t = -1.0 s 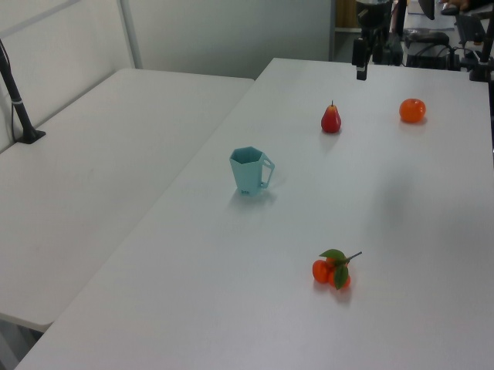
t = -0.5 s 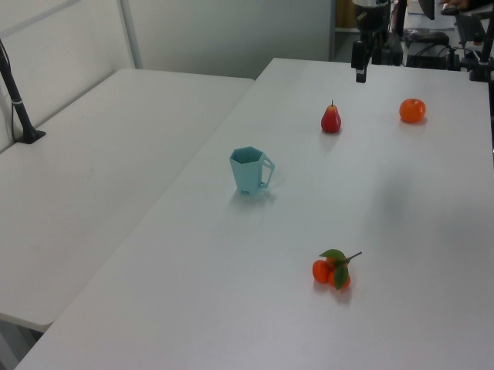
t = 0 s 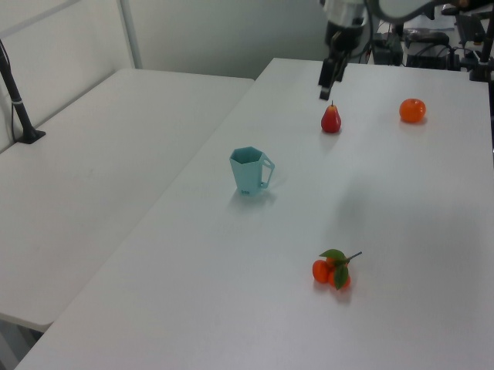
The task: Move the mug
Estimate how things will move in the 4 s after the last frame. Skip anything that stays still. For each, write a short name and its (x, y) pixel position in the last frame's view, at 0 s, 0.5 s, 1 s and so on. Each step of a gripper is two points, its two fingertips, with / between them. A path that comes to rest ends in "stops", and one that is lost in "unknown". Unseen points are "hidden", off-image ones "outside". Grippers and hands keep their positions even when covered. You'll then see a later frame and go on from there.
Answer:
light blue hexagonal mug: (250, 170) (250, 170) (250, 170) (249, 170) (255, 157) (292, 154) (344, 165) (354, 168) (354, 168)
gripper: (336, 81)/(323, 98) (294, 123)/(284, 142) (281, 149)/(271, 168) (269, 169)/(263, 178) (265, 165)/(262, 170) (307, 138)/(304, 143) (363, 163)/(360, 169) (376, 157)/(366, 175) (371, 103)/(357, 123)

